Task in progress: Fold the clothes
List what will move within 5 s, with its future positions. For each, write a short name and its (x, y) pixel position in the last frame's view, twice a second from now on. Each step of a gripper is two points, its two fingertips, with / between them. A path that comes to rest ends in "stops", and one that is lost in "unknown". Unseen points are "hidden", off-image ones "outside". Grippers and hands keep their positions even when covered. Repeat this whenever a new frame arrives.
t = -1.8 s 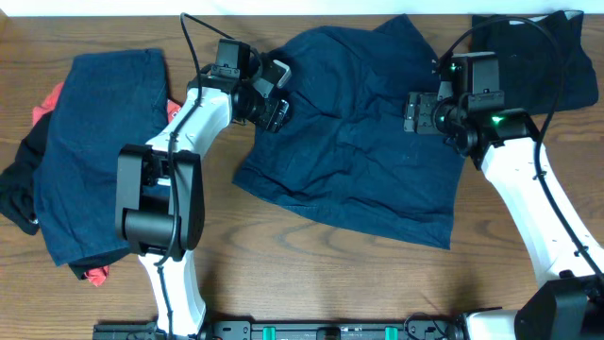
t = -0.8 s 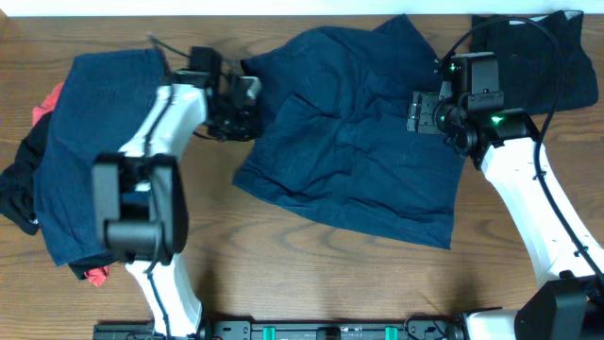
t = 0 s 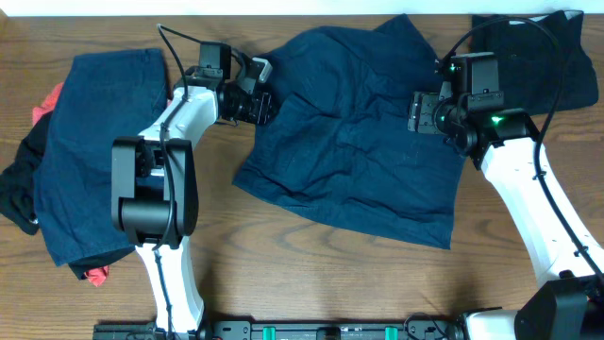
navy blue shorts: (357, 137) (357, 137) (357, 137) (351, 142) (343, 150) (338, 154) (338, 154) (338, 154) (345, 150) (355, 145) (357, 144)
robot's left gripper: (264, 105)/(279, 109) (275, 102)/(287, 108) (283, 108)/(295, 114) (278, 110)/(278, 111) (258, 139)/(259, 139) (230, 160)/(243, 160) (229, 153)/(244, 153) (225, 153)/(248, 153) (222, 132)/(254, 133) (227, 116)/(256, 115) (247, 108)/(258, 108)
robot's right gripper: (410, 107)/(444, 110) (410, 107)/(444, 110) (410, 108)/(444, 111) (410, 108)/(445, 111) (410, 107)/(446, 111) (404, 98)/(442, 101) (339, 75)/(377, 69) (337, 94)/(374, 85) (346, 97)/(384, 87) (375, 92)/(409, 88) (376, 92)/(410, 89)

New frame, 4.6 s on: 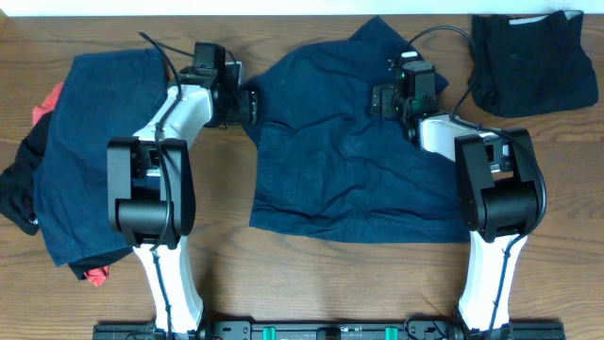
navy blue shorts: (357, 144) (357, 144) (353, 145) (345, 146) (341, 145) (334, 140) (328, 135) (325, 134) stops
robot's left gripper: (230, 113)/(258, 113) (246, 109)/(256, 109) (239, 79)/(239, 79) (237, 68)/(238, 68) (236, 64)/(237, 64) (232, 46)/(233, 46) (225, 25)/(225, 25) (216, 3)/(217, 3) (187, 31)/(231, 27) (164, 70)/(216, 68) (157, 152)/(213, 145)
robot's right gripper: (376, 92)/(411, 88) (376, 92)/(410, 89) (366, 101)/(400, 96) (343, 125)/(381, 116) (326, 184)/(326, 184) (325, 211)/(325, 211) (333, 233)/(333, 233) (332, 235)/(332, 235) (324, 234)/(330, 231) (323, 181)/(355, 169) (372, 188)/(420, 187)

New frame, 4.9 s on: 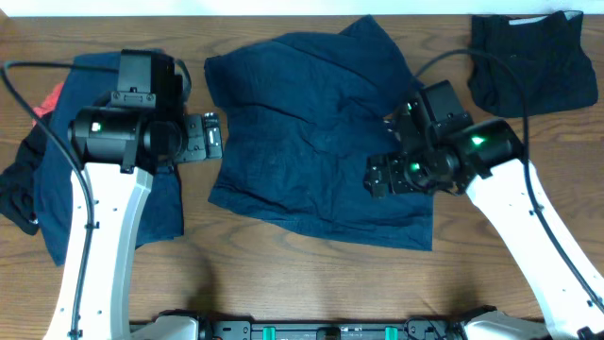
navy blue shorts: (323, 136) (323, 136) (323, 136) (323, 136) (323, 136) (323, 136) (323, 136) (323, 136) (323, 136) (319, 128) (311, 139)
robot's left gripper: (157, 142)/(213, 138) (181, 178)/(228, 170) (200, 205)/(224, 190) (211, 202)/(222, 184) (221, 193)/(222, 192) (221, 193)/(222, 192) (221, 193)/(222, 192) (221, 193)/(222, 192) (222, 193)/(222, 192) (218, 193)/(219, 192) (210, 196)/(210, 195)
robot's right gripper: (365, 184)/(410, 179) (381, 212)/(429, 217) (380, 209)/(423, 226) (387, 212)/(423, 237) (398, 226)/(424, 250) (405, 227)/(426, 251) (402, 221)/(419, 242) (401, 228)/(415, 243) (405, 241)/(405, 241) (421, 210)/(421, 210) (454, 170)/(454, 170)

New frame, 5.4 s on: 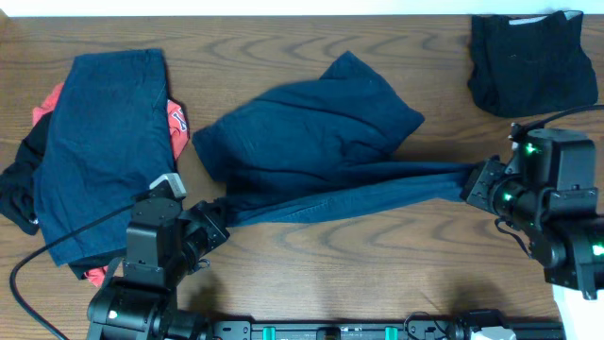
navy blue shorts: (316, 149) (319, 149) (313, 139) (307, 128) (302, 128) (301, 128) (292, 127) (293, 130) (306, 132) (319, 134) (319, 134)
robot's left gripper: (218, 207)/(219, 206) (195, 195)/(196, 195) (187, 141)/(188, 140) (176, 116)/(177, 116) (159, 132)/(191, 99) (190, 143)/(232, 127) (203, 150)/(245, 142) (214, 142)/(256, 136) (221, 155)/(261, 149) (211, 172)/(250, 163) (206, 174)/(245, 164)
robot's right gripper: (472, 174)/(472, 174) (440, 123)/(440, 123) (406, 74)/(406, 74) (380, 65)/(380, 65) (357, 67)/(395, 69) (342, 104)/(381, 94) (343, 148)/(343, 148) (355, 157)/(355, 157) (374, 158)/(374, 158) (375, 143)/(376, 143) (391, 105)/(394, 105)

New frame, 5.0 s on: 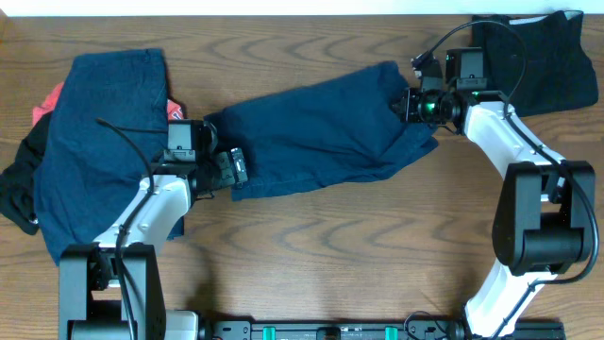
navy blue shorts: (319, 134) (319, 134) (319, 134) (319, 134) (322, 135) (315, 140) (301, 149) (281, 145) (281, 137) (295, 133) (310, 130)
robot's left gripper: (206, 174)/(245, 164) (204, 176)/(238, 160) (196, 165)/(229, 148) (206, 159)/(235, 144) (241, 155)/(243, 154) (220, 157)/(221, 157) (207, 172)/(208, 171) (181, 144)/(182, 144) (179, 125)/(180, 125) (187, 123)/(188, 123) (261, 107)/(262, 107)
robot's right gripper: (391, 105)/(394, 105) (388, 121)/(389, 121) (387, 124)/(387, 124) (386, 124)/(387, 124) (387, 123)/(387, 123) (385, 124)/(385, 124) (373, 109)/(373, 108) (362, 109)/(362, 109) (355, 124)/(355, 124) (356, 135)/(356, 135) (354, 133)/(354, 133)

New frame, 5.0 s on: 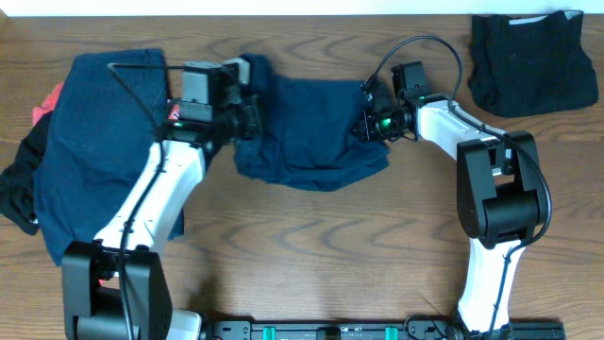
navy blue shorts: (310, 130) (325, 130) (330, 130) (332, 129) (331, 129) (331, 129) (331, 129) (331, 129) (331, 129) (331, 126) (331, 122)
robot's left gripper: (261, 107)/(262, 107) (307, 104)/(308, 104) (323, 109)/(324, 109) (349, 114)/(350, 114) (330, 102)/(370, 108) (248, 86)/(292, 82) (227, 100)/(272, 96) (227, 104)/(271, 100) stops
robot's right gripper: (354, 133)/(354, 133) (353, 132)/(353, 132) (352, 132)/(352, 132) (352, 132)/(352, 132) (352, 132)/(352, 132) (359, 131)/(360, 132) (380, 103)/(414, 103) (350, 139)/(387, 133) (350, 141)/(390, 136) (349, 136)/(388, 132) (356, 132)/(362, 131)

